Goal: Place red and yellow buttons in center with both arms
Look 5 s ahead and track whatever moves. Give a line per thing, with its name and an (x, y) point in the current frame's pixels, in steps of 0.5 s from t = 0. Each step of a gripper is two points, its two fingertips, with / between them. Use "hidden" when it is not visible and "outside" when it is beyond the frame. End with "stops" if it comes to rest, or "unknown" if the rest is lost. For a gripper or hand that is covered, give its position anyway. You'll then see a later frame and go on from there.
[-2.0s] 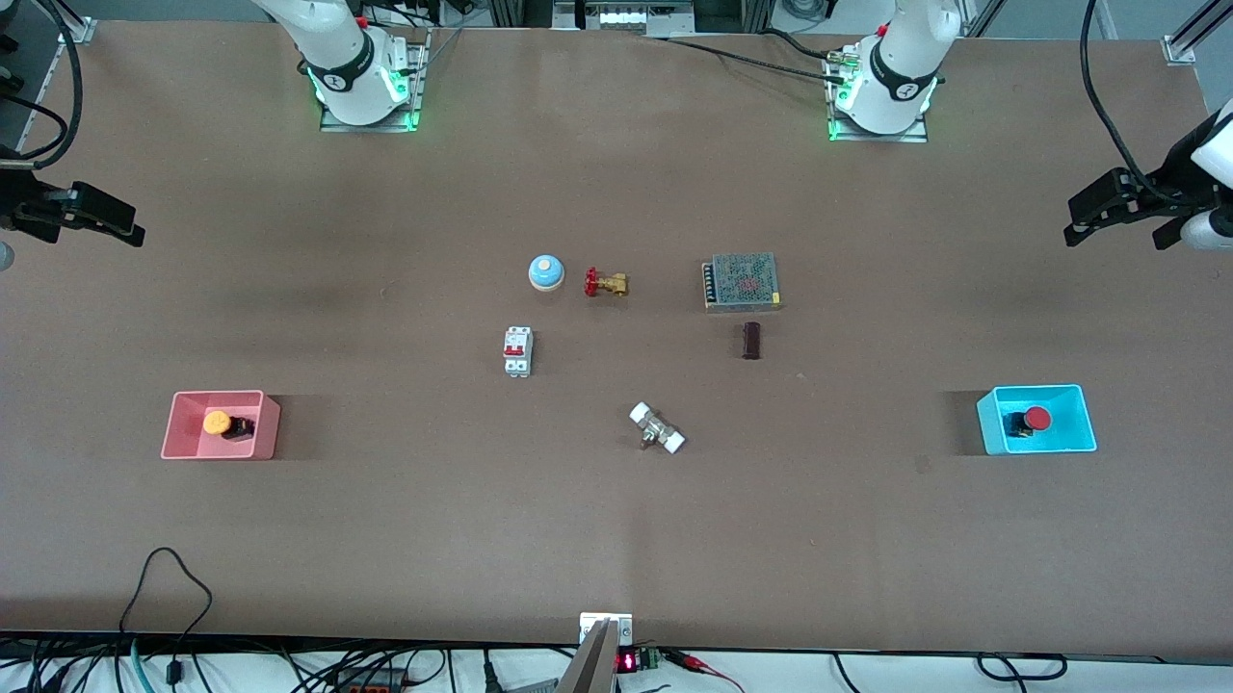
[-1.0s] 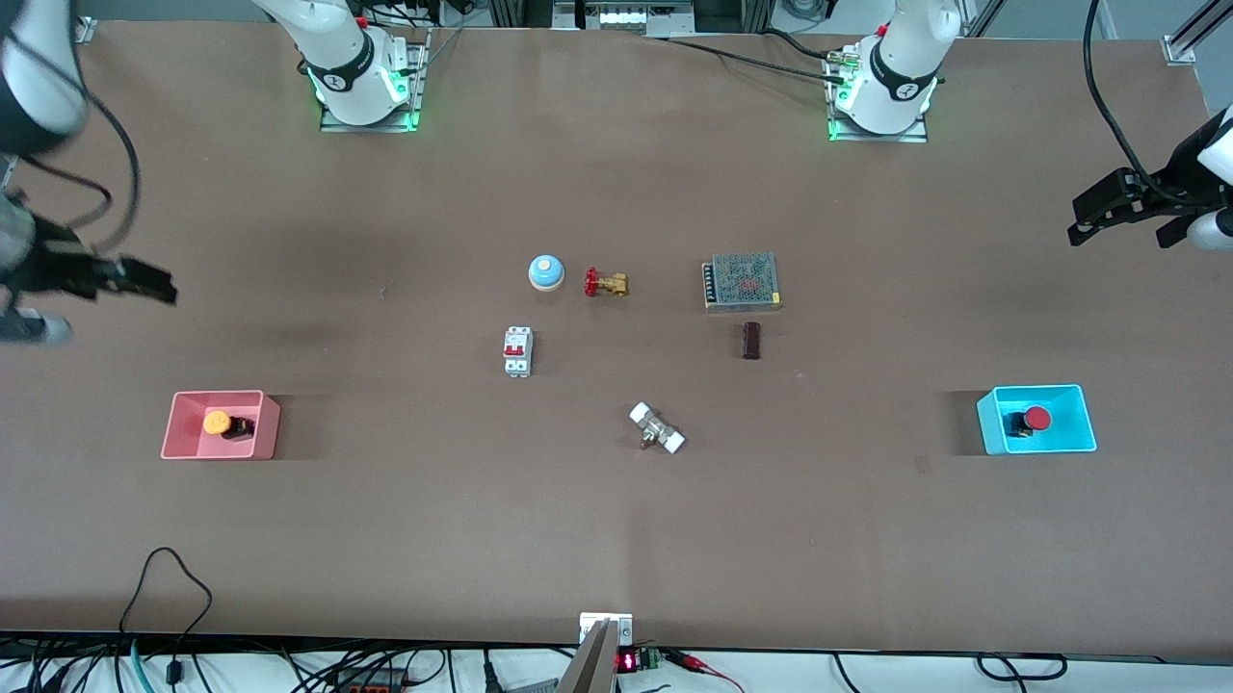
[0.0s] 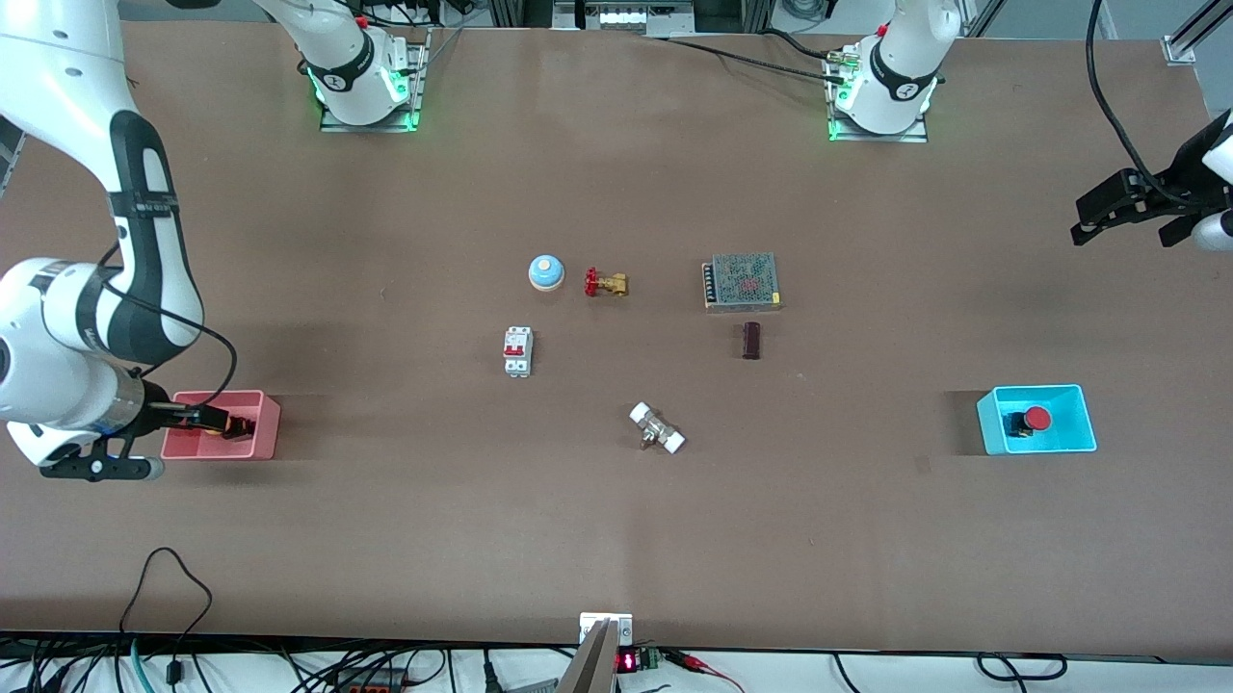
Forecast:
yellow push button: (227, 423) (227, 423) (227, 423) (227, 423) (227, 423) (219, 423) (195, 415) (309, 407) (384, 400) (433, 394) (444, 393)
robot's left gripper: (1076, 238)/(1158, 240) (1076, 238)/(1157, 240) (1076, 239)/(1157, 240) (1075, 247)/(1154, 246) (1077, 305)/(1147, 304) (1052, 368)/(1115, 369) (1026, 407)/(1083, 407) (1013, 419)/(1066, 418) (1014, 419)/(1053, 418) (1021, 420)/(1044, 420) (1042, 417)/(1067, 417)
robot's right gripper: (160, 424)/(220, 426) (182, 431)/(239, 431) (187, 428)/(243, 427) (201, 427)/(252, 427) (213, 428)/(241, 428) (210, 429)/(234, 429) (174, 419)/(201, 417) (303, 414)/(328, 412) (386, 401)/(410, 401) (426, 393)/(449, 393) (444, 392)/(468, 393)

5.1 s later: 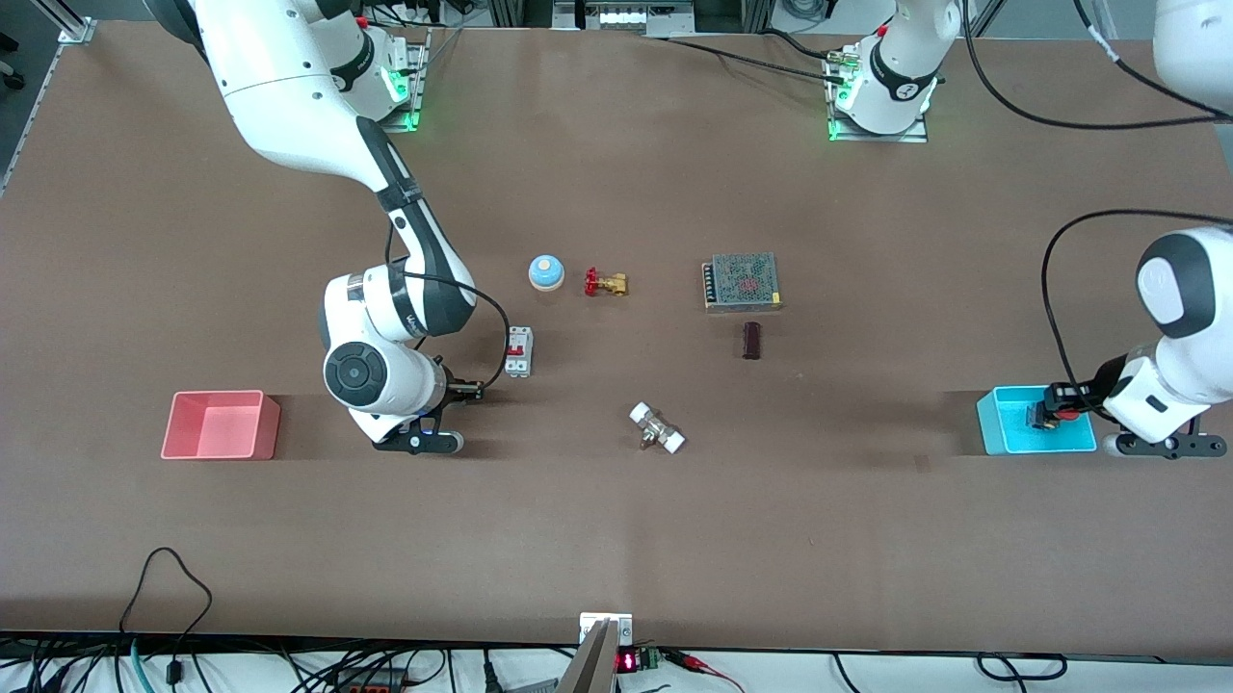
red push button: (1054, 412) (981, 400) (923, 395) (865, 389) (838, 392) stops
robot's left gripper: (1047, 409)/(1073, 409) (976, 397)/(1002, 397) (900, 387)/(925, 385) (841, 381)/(865, 378) (824, 392)/(846, 389) (836, 403)/(880, 396) (907, 372)/(968, 362) (976, 324)/(1045, 319) (1012, 292)/(1086, 287) (1068, 224)/(1150, 219) (1062, 207)/(1145, 202)
robot's right gripper: (440, 392)/(471, 394) (401, 398)/(456, 401) (309, 371)/(368, 379) (196, 320)/(267, 330) (42, 279)/(123, 282) (74, 274)/(151, 275) (66, 254)/(144, 256) (56, 246)/(136, 247) stops

